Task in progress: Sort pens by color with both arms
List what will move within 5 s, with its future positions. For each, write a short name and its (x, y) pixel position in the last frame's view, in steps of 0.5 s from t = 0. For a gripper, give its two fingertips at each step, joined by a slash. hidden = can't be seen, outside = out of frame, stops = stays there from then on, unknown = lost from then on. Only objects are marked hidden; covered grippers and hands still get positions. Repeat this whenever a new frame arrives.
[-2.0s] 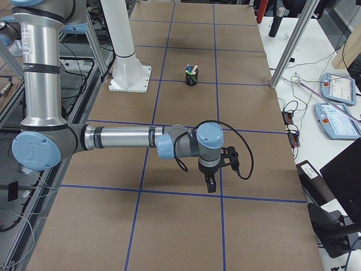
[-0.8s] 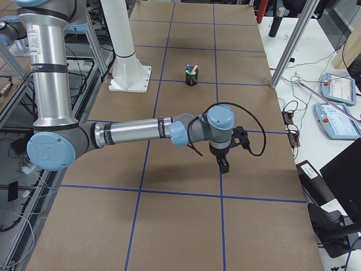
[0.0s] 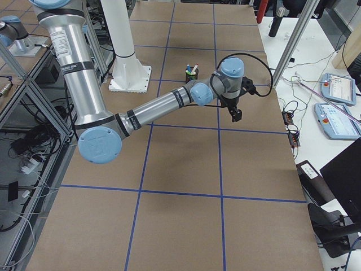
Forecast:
robot's left gripper: outside/(215, 1) (222, 4)/(218, 8) (222, 8)/(218, 12) stops
robot's right gripper: (224, 109)/(234, 122) (215, 79)/(223, 91) (206, 70)/(213, 81) (198, 66)/(203, 76) (193, 63)/(197, 71) (193, 59)/(193, 66) (192, 61)/(190, 64) (189, 64)/(187, 67) (187, 66)/(185, 69) stops

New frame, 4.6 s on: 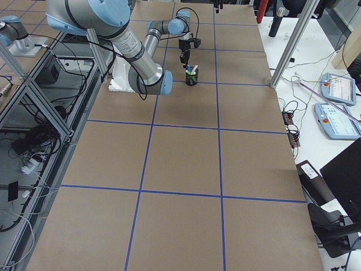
blue marker pen: (190, 74) (190, 74) (190, 74) (190, 74) (190, 74) (190, 70) (191, 64) (204, 67) (216, 69) (229, 72) (239, 83)
robot's right gripper: (186, 67)/(185, 69) (187, 67)/(186, 69) (188, 67)/(186, 68) (188, 67)/(186, 68) (188, 67)/(187, 68) (187, 65)/(187, 66) (186, 56)/(185, 57) (193, 47)/(192, 48) (203, 53)/(203, 55) (221, 67)/(222, 68) (234, 80)/(235, 81)

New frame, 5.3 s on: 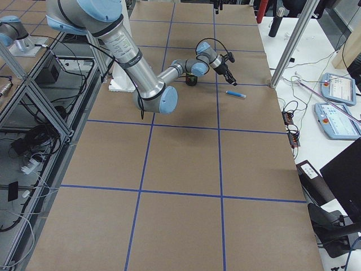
robot's left gripper: (221, 11)/(217, 15) (221, 11)/(217, 15) (219, 14)/(217, 18) (215, 29)/(216, 32) (209, 40)/(211, 45) (207, 52)/(209, 59) (202, 60)/(203, 67) (198, 65)/(198, 70) stops
robot's right gripper: (236, 83)/(236, 85) (234, 78)/(236, 85) (232, 78)/(234, 86) (231, 76)/(232, 86) (227, 83)/(229, 93) (223, 88)/(226, 98) stops

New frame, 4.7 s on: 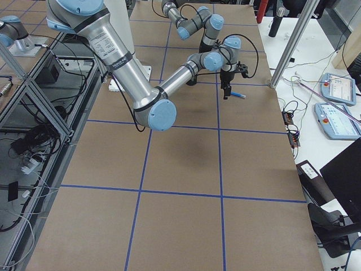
white marker with red cap: hidden hidden hidden (204, 50) hidden hidden (244, 76) (240, 81) (237, 85) stops
robot's left gripper: (197, 67)/(197, 68) (198, 63)/(198, 64) (203, 51)/(203, 52) (212, 41)/(212, 42) (227, 45)/(227, 46) (241, 54)/(242, 55) (241, 67)/(241, 67) (237, 74)/(237, 74) (236, 73)/(236, 75) (235, 70)/(236, 73) (231, 55)/(231, 59)

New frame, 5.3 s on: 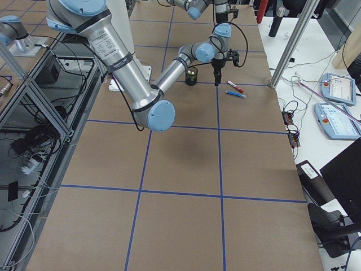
robot's left gripper: (225, 41)/(223, 46) (220, 32)/(218, 36) stops
robot's right gripper: (216, 76)/(218, 86) (202, 64)/(200, 75) (193, 64)/(190, 74) (190, 68)/(188, 73) (191, 70)/(189, 74) (191, 70)/(190, 74) (191, 70)/(190, 73) (190, 69)/(190, 70) (191, 66)/(188, 73) (189, 68)/(187, 76) (188, 70)/(186, 74)

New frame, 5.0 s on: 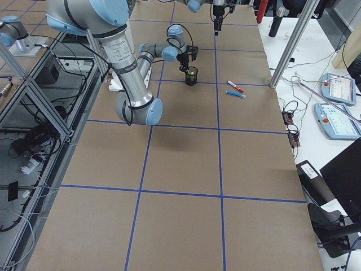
green highlighter pen: (191, 77) (191, 76) (194, 74) (202, 69) (210, 64) (220, 62) (233, 66) (235, 72) (237, 77) (238, 81) (238, 81)
robot's left gripper: (219, 32)/(216, 36) (219, 32)/(216, 36) (219, 32)/(216, 36) (219, 32)/(216, 36) (219, 32)/(216, 36) (221, 29)/(217, 34) (223, 24)/(218, 28) stops
robot's right gripper: (188, 70)/(186, 74) (187, 70)/(187, 73) (188, 67)/(187, 69) (189, 55)/(188, 57) (199, 50)/(198, 52) (215, 54)/(215, 56) (231, 61)/(231, 63) (240, 68)/(240, 69) (238, 70)/(238, 72) (237, 68)/(236, 73) (236, 64)/(234, 72)

